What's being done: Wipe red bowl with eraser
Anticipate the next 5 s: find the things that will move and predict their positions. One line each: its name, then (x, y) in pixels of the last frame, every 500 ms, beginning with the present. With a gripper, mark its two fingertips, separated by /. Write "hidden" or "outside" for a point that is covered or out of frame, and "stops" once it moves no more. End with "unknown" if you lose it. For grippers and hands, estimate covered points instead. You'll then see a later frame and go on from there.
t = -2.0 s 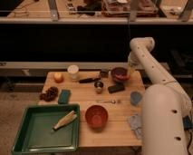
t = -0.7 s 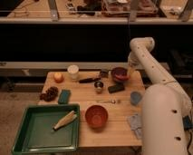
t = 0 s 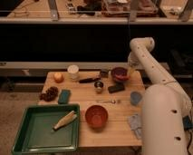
robot's right gripper: (128, 74)/(128, 63) (128, 74)/(128, 63) (128, 74)/(128, 62) (131, 80)/(129, 68) (131, 83)/(129, 70) (127, 84)/(122, 71) (118, 86)/(111, 73) (119, 87)/(112, 76) (119, 89)/(112, 77) (118, 91)/(111, 80) (118, 92)/(110, 81)

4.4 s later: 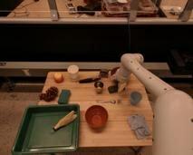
black eraser: (116, 88) (116, 88) (116, 88) (116, 88) (116, 88) (116, 88) (118, 87) (120, 82) (116, 89) (111, 98) (106, 106)
robot's right gripper: (118, 91)/(111, 80) (118, 92)/(110, 81) (118, 92)/(110, 81) (117, 92)/(110, 83) (115, 89)/(114, 86) (115, 88)/(114, 87) (117, 85)/(117, 85) (120, 81)/(119, 80) (119, 81)/(118, 80) (112, 89)/(111, 88) (102, 109)/(101, 108)

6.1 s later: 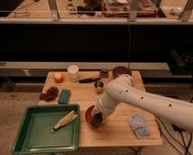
black eraser: (97, 119) (97, 117) (97, 115) (97, 115) (97, 116) (97, 116) (98, 116) (98, 114) (96, 113) (92, 115) (92, 119)
robot's right gripper: (96, 116)/(95, 115) (97, 113)/(96, 112) (96, 112)/(95, 111) (96, 112)/(95, 111) (96, 113)/(95, 113) (96, 113)/(95, 113) (98, 112)/(97, 111) (98, 110)/(97, 110) (95, 110)/(94, 109) (91, 112)/(90, 111) (91, 116)/(90, 116)

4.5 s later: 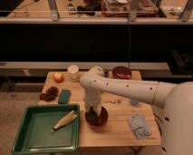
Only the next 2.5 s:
black eraser: (92, 115) (92, 119) (100, 117) (99, 116) (95, 117) (90, 117)
robot's right gripper: (91, 112)/(90, 111) (91, 116)/(90, 116) (99, 114)/(97, 113) (100, 108)/(99, 108) (93, 107)/(91, 107) (88, 112)/(86, 112)

